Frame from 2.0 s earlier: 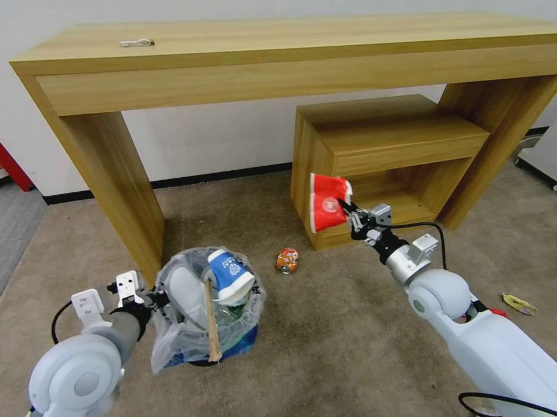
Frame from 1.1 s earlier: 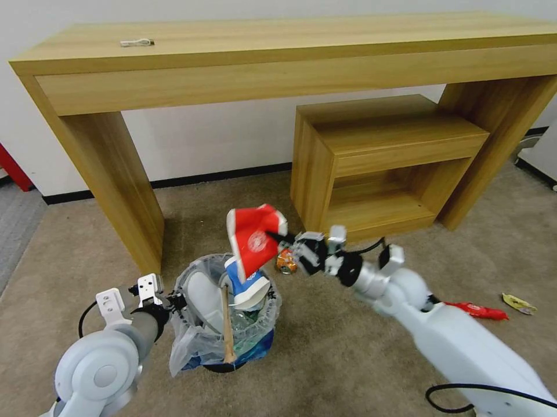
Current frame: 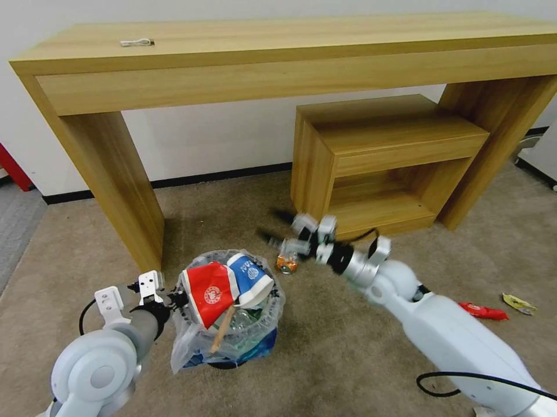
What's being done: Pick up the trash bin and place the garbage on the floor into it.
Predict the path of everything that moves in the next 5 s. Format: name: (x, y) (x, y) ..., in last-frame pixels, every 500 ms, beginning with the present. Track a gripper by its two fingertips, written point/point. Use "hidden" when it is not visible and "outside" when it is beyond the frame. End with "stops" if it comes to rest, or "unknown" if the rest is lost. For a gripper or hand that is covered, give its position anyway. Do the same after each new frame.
trash bin with plastic liner: (228, 309) (208, 301) (204, 296) (205, 295) (203, 295) (203, 295) (203, 296) (203, 297) (205, 299) stops
red paper cup: (209, 293) (189, 285) (185, 281) (185, 281) (183, 281) (183, 281) (183, 282) (183, 282) (187, 285) stops
crushed orange can: (287, 261) (287, 261) (287, 261) (287, 263) (287, 278) (289, 301) (290, 308) stops
long red wrapper: (472, 311) (472, 311) (472, 311) (473, 314) (485, 334) (503, 366) (507, 376) stops
robot's left gripper: (190, 287)/(191, 287) (162, 280)/(163, 280) (161, 277)/(162, 277) (161, 276)/(163, 276) (161, 278)/(162, 277) (160, 277)/(162, 276) (159, 277)/(161, 276) (160, 278)/(161, 277) (164, 279)/(165, 279) stops
robot's right gripper: (268, 219)/(257, 241) (341, 192)/(313, 212) (370, 209)/(340, 224) (392, 218)/(360, 227) (379, 222)/(348, 232) (374, 232)/(343, 242) (370, 266)/(340, 275) (353, 287)/(325, 296) (333, 305)/(307, 305) (305, 308)/(282, 304) (308, 308)/(285, 305)

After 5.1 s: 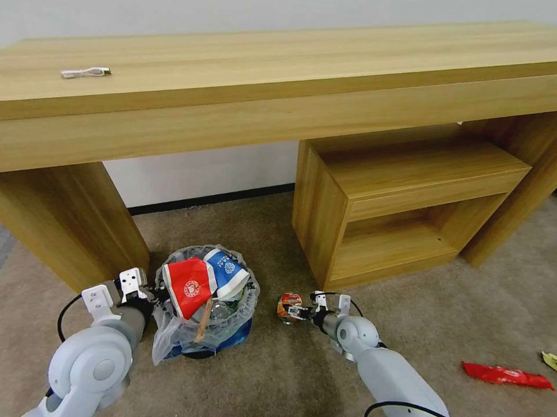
trash bin with plastic liner: (207, 302) (207, 302) (207, 304) (208, 303) (211, 303) (221, 308) (228, 308) (224, 305) (215, 301) (205, 297) (205, 294)
red paper cup: (189, 287) (189, 287) (189, 288) (190, 288) (192, 288) (201, 291) (209, 292) (206, 290) (197, 287) (189, 284) (187, 282)
crushed orange can: (290, 308) (290, 308) (287, 308) (287, 295) (292, 260) (263, 249) (244, 268) (234, 281) (219, 290) (204, 300) (203, 297)
robot's left gripper: (166, 282)/(168, 281) (166, 282)/(167, 282) (167, 282)/(168, 282) (167, 283)/(168, 283) (171, 284)/(172, 283) (181, 287)/(182, 286) (189, 287)/(190, 286) (190, 286)/(191, 286) (170, 283)/(171, 283) (163, 278)/(164, 277) (162, 276)/(163, 275)
robot's right gripper: (307, 309)/(284, 306) (305, 309)/(283, 306) (294, 306)/(284, 305) (291, 300)/(290, 300) (302, 251)/(302, 251) (269, 234)/(269, 234) (251, 262)/(251, 263) (256, 256)/(248, 274) (332, 215)/(305, 237) (408, 240)/(373, 254) (429, 239)/(389, 250)

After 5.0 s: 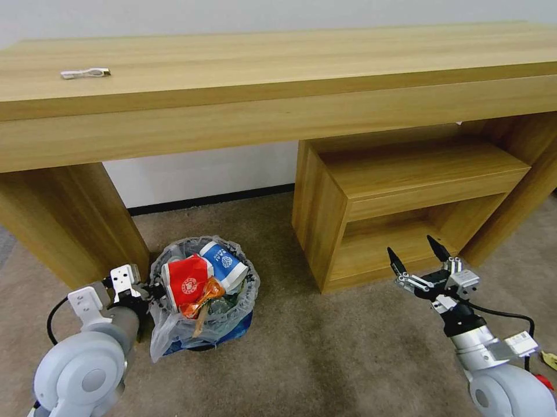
crumpled white plastic bag: hidden hidden hidden (442, 385) (395, 348) (375, 336) (369, 334) stops
long red wrapper: (507, 376) (483, 355) (427, 318) (374, 290) (325, 275) (304, 272) (298, 271) stops
robot's right gripper: (429, 239)/(389, 250) (427, 241)/(388, 251) (448, 239)/(408, 247) (455, 238)/(413, 246) (452, 238)/(411, 245) (451, 238)/(410, 245) (447, 237)/(407, 244) (441, 240)/(401, 247) (426, 297)/(389, 294) (416, 342)/(380, 332) (405, 318)/(373, 310)

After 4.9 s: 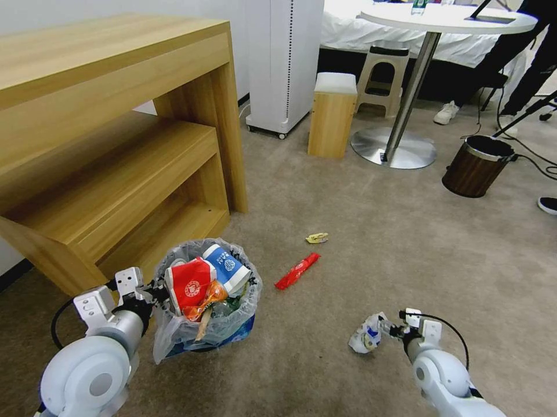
trash bin with plastic liner: (208, 295) (208, 295) (209, 297) (209, 297) (210, 298) (219, 305) (233, 314) (239, 316) stops
red paper cup: (191, 285) (191, 286) (192, 287) (192, 288) (193, 288) (201, 293) (214, 301) (220, 303) stops
crushed orange can: (206, 300) (206, 300) (207, 302) (207, 302) (209, 303) (217, 308) (230, 316) (235, 319) stops
crumpled white plastic bag: (369, 334) (368, 337) (369, 345) (370, 348) (370, 326) (340, 264) (303, 240) (283, 246) (270, 254) (258, 261) (261, 265)
robot's left gripper: (166, 278)/(167, 277) (166, 277)/(167, 277) (166, 279)/(168, 279) (167, 280)/(168, 279) (167, 279)/(168, 279) (178, 286)/(179, 286) (193, 292)/(194, 291) (201, 293)/(202, 293) stops
robot's right gripper: (411, 322)/(378, 315) (383, 318)/(354, 310) (383, 342)/(355, 332) (378, 345)/(364, 340) (368, 323)/(368, 323) (338, 242)/(338, 242) (296, 235)/(296, 235) (264, 245)/(264, 245) (243, 271)/(243, 271) (255, 255)/(248, 267) (266, 257)/(246, 277)

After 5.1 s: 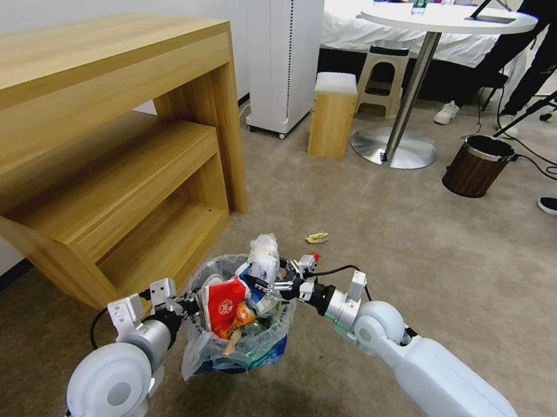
trash bin with plastic liner: (240, 314) (240, 314) (237, 314) (237, 314) (234, 313) (219, 307) (206, 300) (192, 293) (197, 295) stops
red paper cup: (224, 304) (224, 306) (221, 308) (221, 308) (218, 306) (203, 299) (189, 293) (176, 287) (179, 289) stops
crushed orange can: (237, 319) (237, 319) (235, 319) (234, 319) (232, 318) (219, 311) (206, 304) (193, 296) (197, 298) stops
crumpled white plastic bag: (263, 266) (247, 262) (226, 262) (227, 258) (223, 258) (208, 253) (193, 246) (178, 239) (181, 242) stops
long red wrapper: (298, 271) (298, 271) (298, 271) (298, 271) (298, 271) (298, 271) (298, 271) (298, 271) (299, 285) (300, 295) (301, 300)
robot's left gripper: (199, 292)/(200, 291) (199, 292)/(200, 291) (195, 291)/(196, 291) (196, 292)/(197, 291) (196, 292)/(197, 291) (178, 288)/(179, 288) (173, 285)/(174, 284) (148, 276)/(149, 275) (151, 277)/(152, 277) stops
robot's right gripper: (266, 257)/(246, 277) (251, 252)/(234, 277) (223, 250)/(208, 278) (235, 251)/(216, 276) (235, 232)/(215, 256) (359, 182)/(328, 194) (426, 216)/(388, 224) (411, 223)/(375, 230) (408, 223)/(373, 231) (397, 229)/(363, 238) (384, 238)/(350, 247)

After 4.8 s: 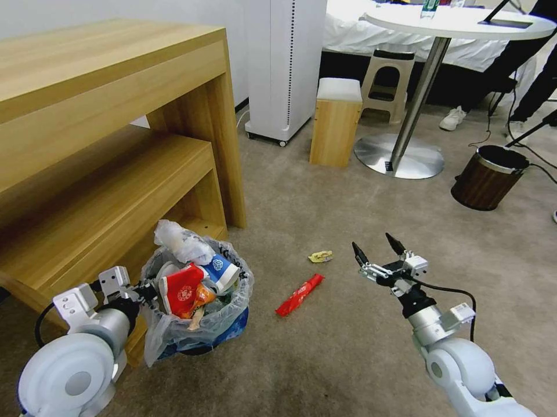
red paper cup: (181, 290) (181, 290) (184, 292) (185, 292) (187, 292) (189, 293) stops
crumpled white plastic bag: (184, 242) (183, 243) (185, 244) (187, 245) (189, 246) (191, 247) stops
long red wrapper: (300, 295) (302, 307) stops
robot's right gripper: (387, 236)/(354, 245) (380, 247)/(347, 253) (362, 289)/(331, 281) (321, 306)/(294, 291) (317, 307)/(291, 292) (312, 302)/(287, 288) (312, 302)/(290, 289) (315, 301)/(293, 289) (310, 301)/(296, 293) (308, 298)/(303, 296) (317, 300)/(303, 293)

